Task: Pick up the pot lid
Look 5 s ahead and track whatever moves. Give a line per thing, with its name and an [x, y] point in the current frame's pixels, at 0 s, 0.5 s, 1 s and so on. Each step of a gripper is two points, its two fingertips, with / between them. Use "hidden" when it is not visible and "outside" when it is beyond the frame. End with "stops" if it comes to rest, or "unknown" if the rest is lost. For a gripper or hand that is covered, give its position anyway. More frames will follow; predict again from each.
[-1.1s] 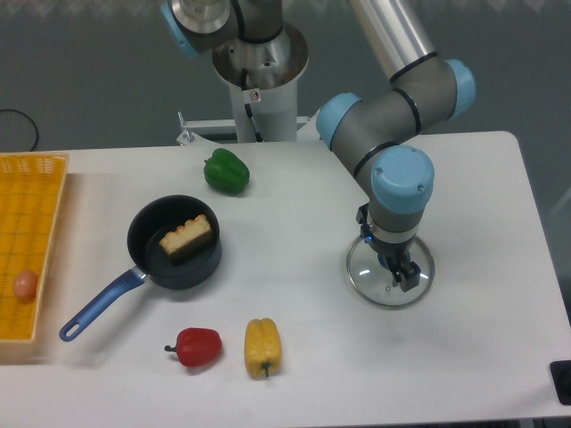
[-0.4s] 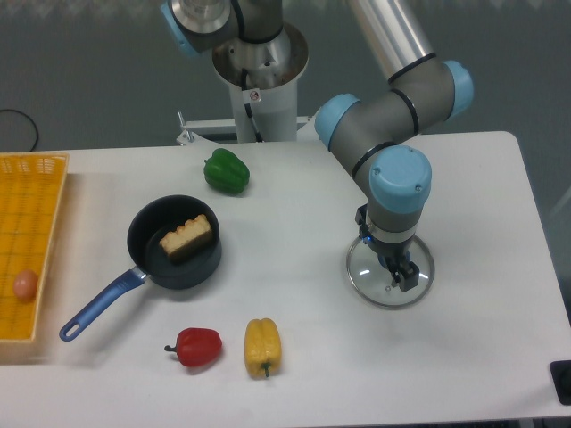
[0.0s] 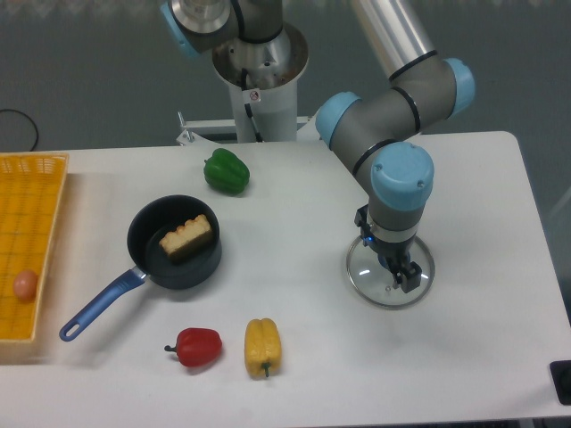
gripper: [398, 283]/[370, 244] [428, 277]/[394, 243] [433, 258]/[400, 225] [427, 260]/[393, 228] [412, 274]/[380, 240] [406, 276]/[375, 242] [405, 277]/[375, 244] [405, 277]/[375, 244] [403, 276]/[375, 245] [402, 273]/[378, 246] [401, 273]/[379, 248]

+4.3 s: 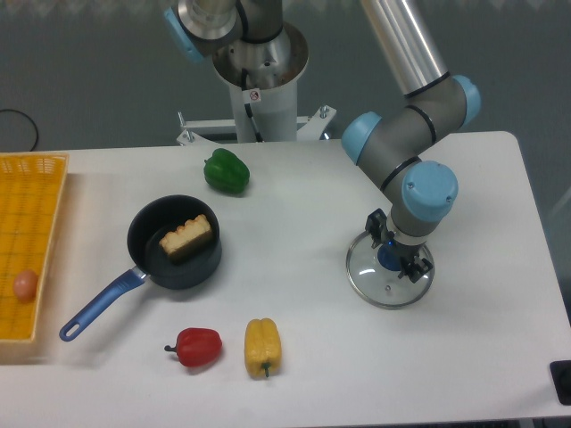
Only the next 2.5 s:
glass pot lid with blue knob: [390, 267] [389, 266] [388, 264] [390, 263] [397, 265] [408, 271]
gripper: [403, 274]/[377, 246] [401, 273]/[379, 247] [401, 272]/[380, 249] [403, 272]/[383, 250] [410, 271]/[389, 248] [420, 279]/[398, 255]

